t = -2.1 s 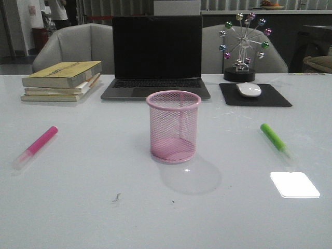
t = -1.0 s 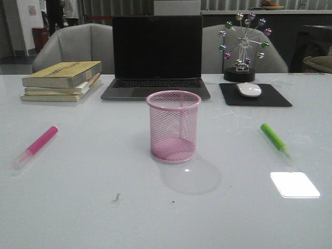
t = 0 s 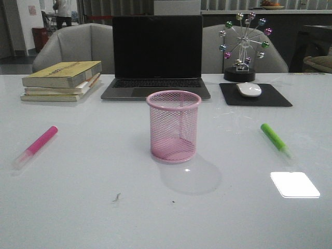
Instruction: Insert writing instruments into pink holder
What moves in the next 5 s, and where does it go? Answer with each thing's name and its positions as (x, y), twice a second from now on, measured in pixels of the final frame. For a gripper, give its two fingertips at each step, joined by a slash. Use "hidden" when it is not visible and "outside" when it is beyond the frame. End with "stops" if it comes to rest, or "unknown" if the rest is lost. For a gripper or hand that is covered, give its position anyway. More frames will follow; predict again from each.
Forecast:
green highlighter pen: (279, 144) (279, 144) (279, 144) (279, 144) (279, 144) (279, 144) (279, 144) (281, 144) (287, 143) (269, 82) (225, 27)
robot's right gripper: outside outside outside outside (306, 18)/(330, 18) (280, 91)/(300, 91) (273, 126)/(292, 125) (264, 130)/(281, 130) (267, 140)/(280, 139) (259, 78)/(273, 78) outside

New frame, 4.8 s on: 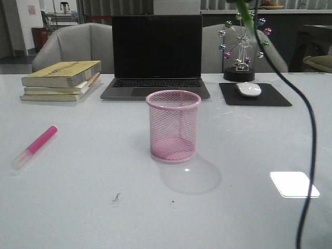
green highlighter pen: (245, 13) (187, 54) (168, 79) (171, 111) (172, 117) stops
robot's left gripper: outside outside outside outside outside outside outside (1, 20)/(25, 20) (27, 84)/(47, 85) (34, 121)/(53, 121) (41, 139)/(60, 139)
robot's right gripper: (231, 5)/(244, 5) (161, 21)/(175, 22) (152, 64)/(165, 61) (156, 53)/(176, 49) outside outside outside outside outside outside outside

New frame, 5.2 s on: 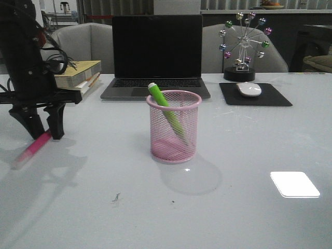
pink highlighter pen: (34, 148) (33, 149) (65, 85) (126, 20) (178, 39) (187, 62) (184, 85) (182, 98) (180, 112) (179, 118) (179, 118)
robot's left gripper: (43, 140)/(58, 139) (48, 139)/(58, 139) (79, 68)/(88, 68) outside (192, 1)/outside (189, 46)/(200, 44) (190, 50)/(202, 49) (178, 14)/(204, 11) outside outside outside

